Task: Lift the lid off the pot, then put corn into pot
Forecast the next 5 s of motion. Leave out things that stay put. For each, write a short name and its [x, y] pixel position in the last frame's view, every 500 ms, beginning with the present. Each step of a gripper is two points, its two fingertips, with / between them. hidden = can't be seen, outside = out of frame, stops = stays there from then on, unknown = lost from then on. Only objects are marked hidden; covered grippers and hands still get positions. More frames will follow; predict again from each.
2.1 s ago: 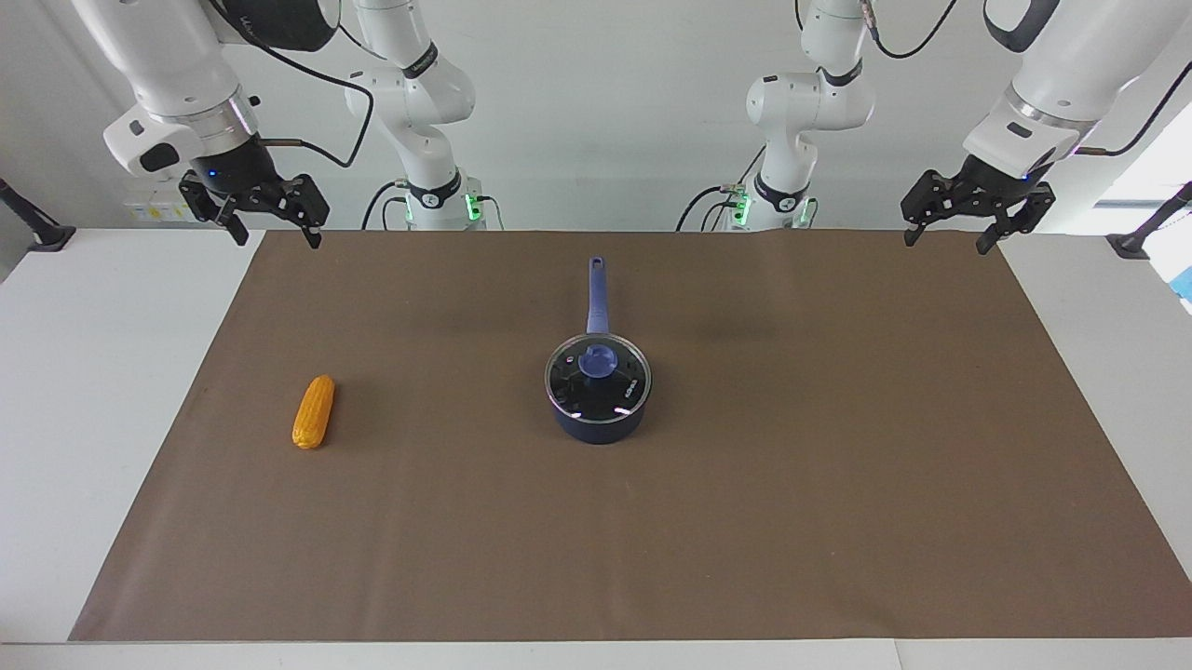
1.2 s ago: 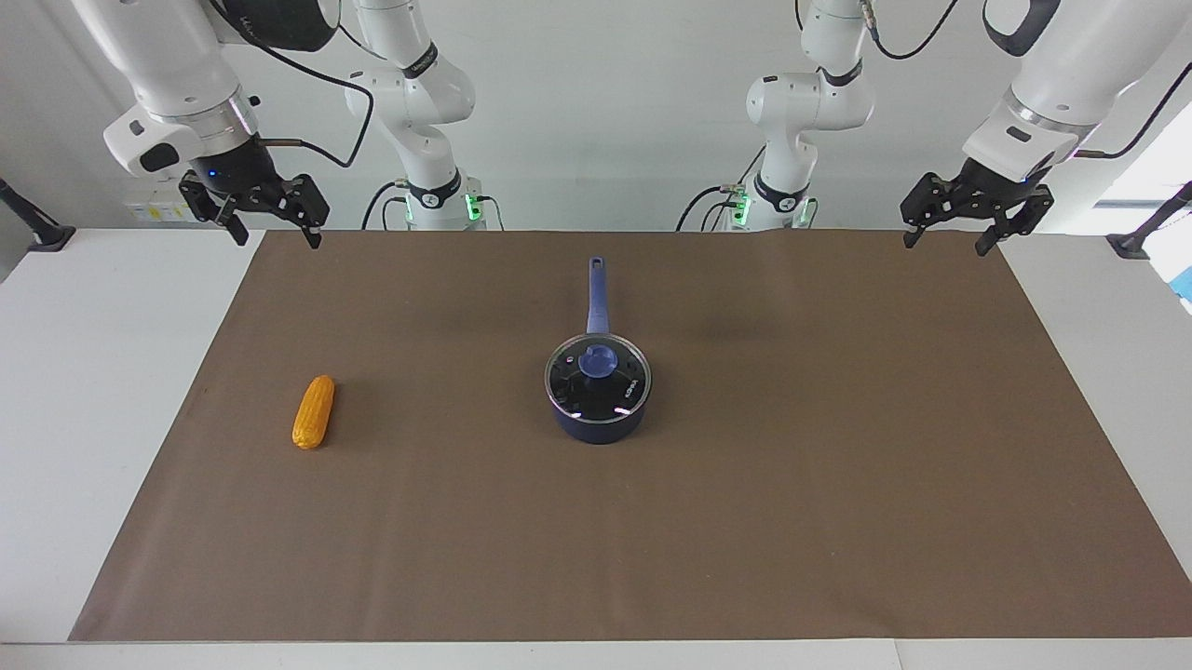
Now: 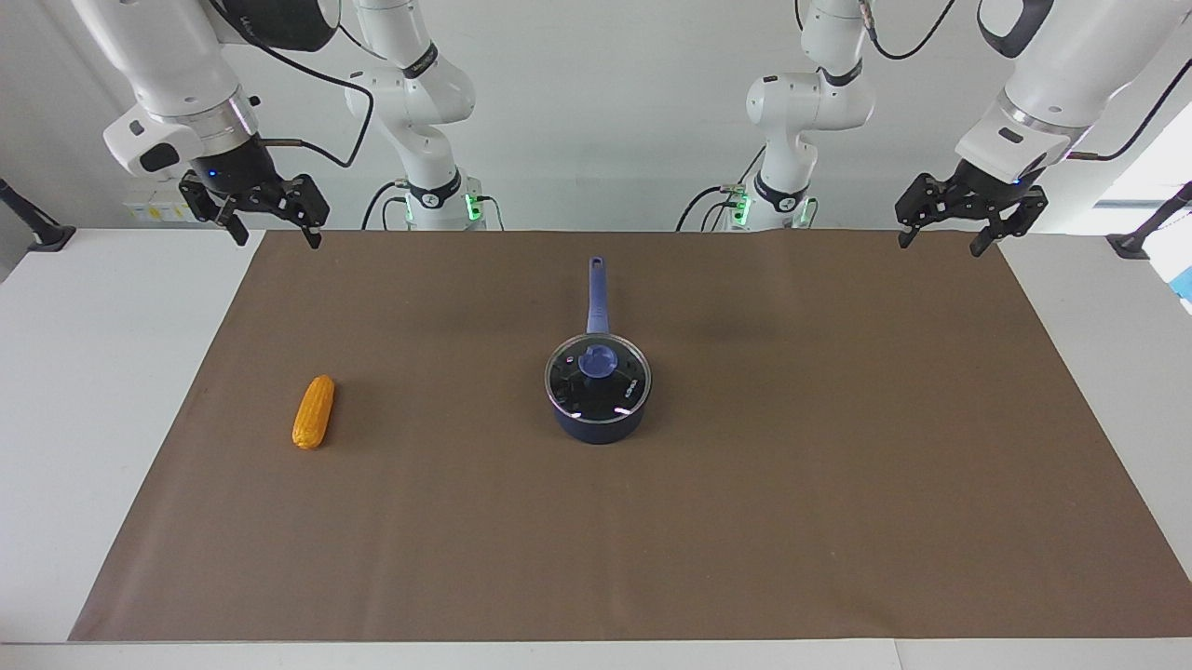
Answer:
yellow corn cob: [313, 411] [313, 411] [313, 411] [313, 411] [313, 411] [313, 411] [313, 411] [313, 412] [309, 399] [304, 362] [304, 343]
robot's left gripper: [903, 245]/[970, 252] [865, 260]/[931, 268] [814, 276]/[879, 283] [759, 297]/[821, 301] [710, 309]/[770, 311] [658, 335]/[715, 331] [609, 355]/[664, 349] [572, 358]/[626, 351] [569, 363]/[622, 356] stops
robot's right gripper: [246, 240]/[313, 243] [246, 240]/[314, 243] [236, 258]/[304, 261] [232, 359]/[296, 361] [260, 419]/[317, 420] [276, 418]/[330, 419] [281, 423]/[332, 424] [298, 427]/[320, 427] [292, 422]/[315, 423] [292, 374]/[317, 374] [286, 324]/[313, 325]

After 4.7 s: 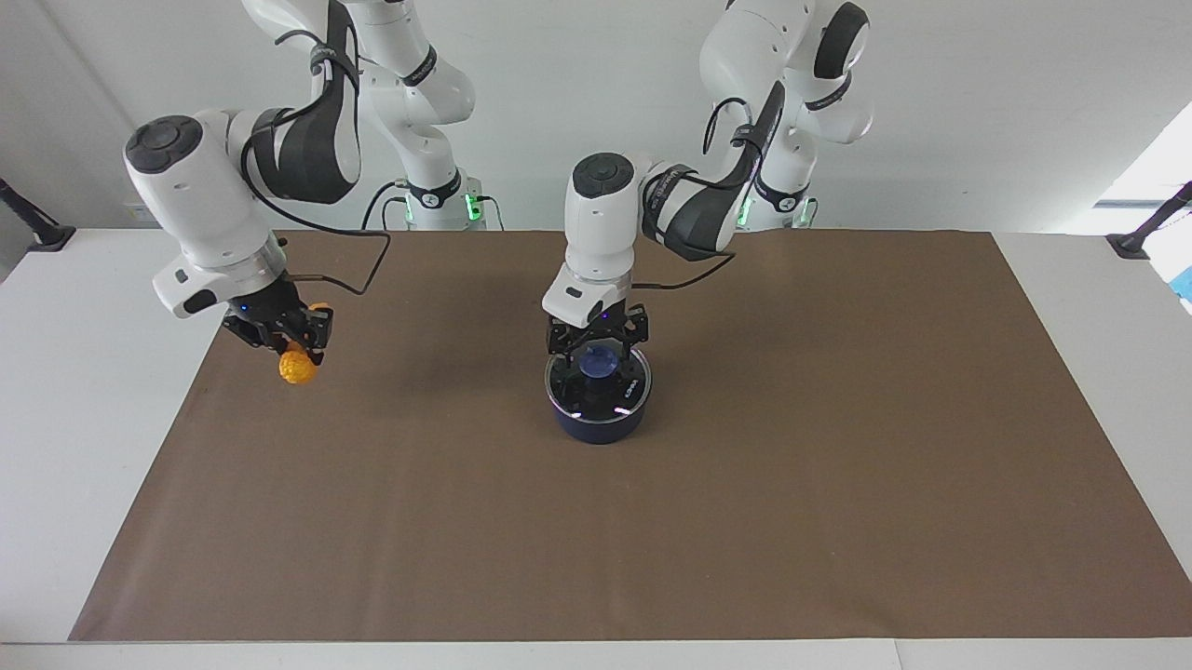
yellow corn cob: [304, 346] [303, 340] [296, 314] [296, 314] [296, 314] [414, 309] [524, 347] [582, 381] [609, 381] stops
glass lid with blue knob: [598, 376] [598, 376] [598, 376] [611, 372] [623, 369] [746, 379] [850, 359] [902, 324] [942, 313] [927, 347] [902, 373]
robot's left gripper: [569, 366]/[622, 358] [571, 368]/[619, 361] [578, 370]/[614, 364] [582, 365]/[619, 359] [637, 359]/[676, 352] [738, 369]/[779, 363] [838, 346]/[881, 345] [893, 307]/[937, 310] [933, 302]/[974, 303] [918, 336]/[954, 336] [892, 365]/[925, 364]
robot's right gripper: [290, 349]/[316, 350] [287, 324]/[313, 325] [288, 325]/[314, 325] [288, 325]/[314, 325] [301, 325]/[328, 325] [398, 318]/[425, 318] [513, 355]/[540, 351] [572, 392]/[596, 386] [596, 389]/[617, 383] [592, 396]/[613, 390] [592, 398]/[613, 392]

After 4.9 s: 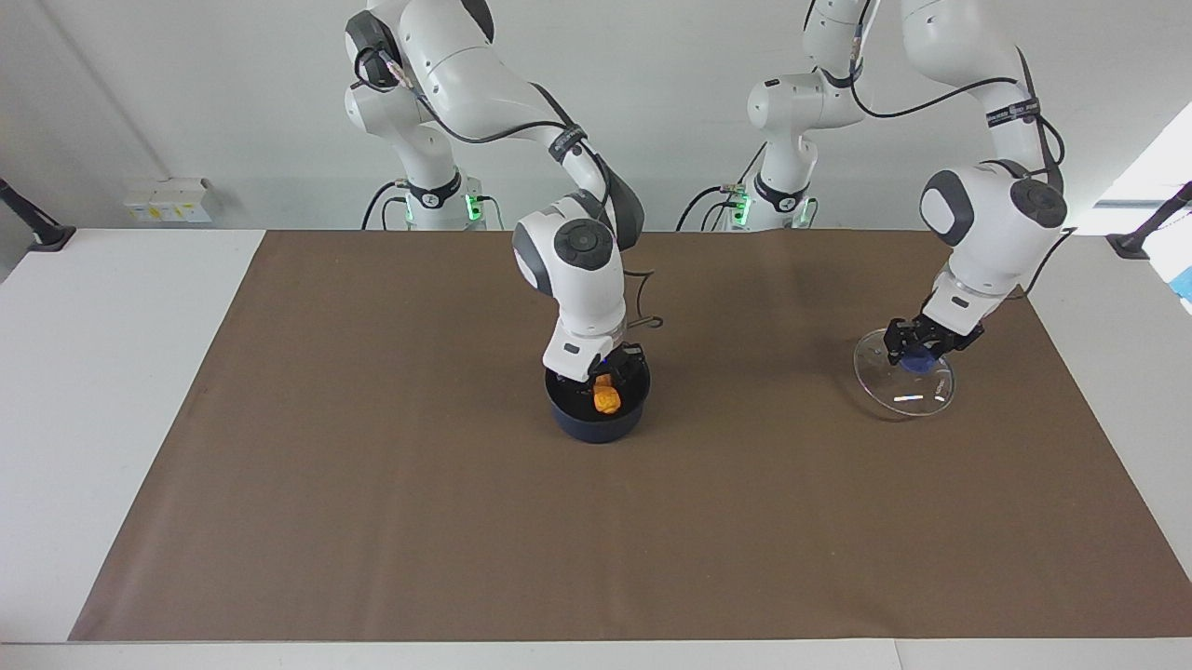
robot's left gripper: [896, 362]/[930, 361] [885, 368]/[932, 366] [896, 357]/[948, 356] [896, 323]/[954, 326] [869, 302]/[933, 309] [889, 262]/[955, 269] [901, 246]/[968, 253] [899, 244]/[965, 251] [912, 243]/[979, 250] stops
robot's right gripper: [592, 398]/[613, 392] [592, 400]/[613, 394] [582, 400]/[625, 389] [551, 388]/[607, 375] [455, 349]/[520, 343] [371, 289]/[438, 291] [288, 256]/[355, 263] [247, 243]/[314, 249] [251, 233]/[317, 238] [252, 227]/[317, 232] [244, 234]/[311, 238]

